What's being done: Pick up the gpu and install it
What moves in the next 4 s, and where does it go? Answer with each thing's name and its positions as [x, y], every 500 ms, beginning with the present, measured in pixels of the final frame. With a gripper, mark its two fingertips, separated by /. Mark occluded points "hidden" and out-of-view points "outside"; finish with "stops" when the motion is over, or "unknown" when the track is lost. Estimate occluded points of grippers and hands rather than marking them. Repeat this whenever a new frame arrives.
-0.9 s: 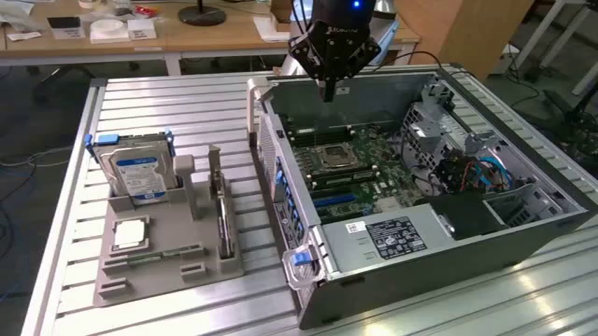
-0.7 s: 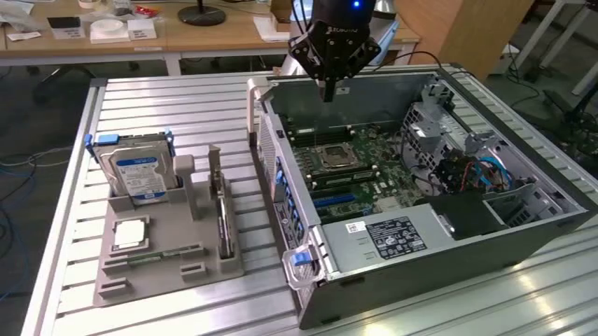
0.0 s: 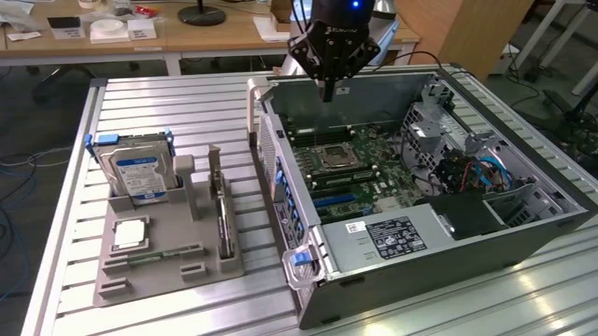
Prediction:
gripper: [324, 98]/[324, 98] [323, 98]/[323, 98] [321, 98]/[321, 98] [316, 99]/[316, 99] [314, 99]/[313, 99] [312, 99]/[312, 99] stops

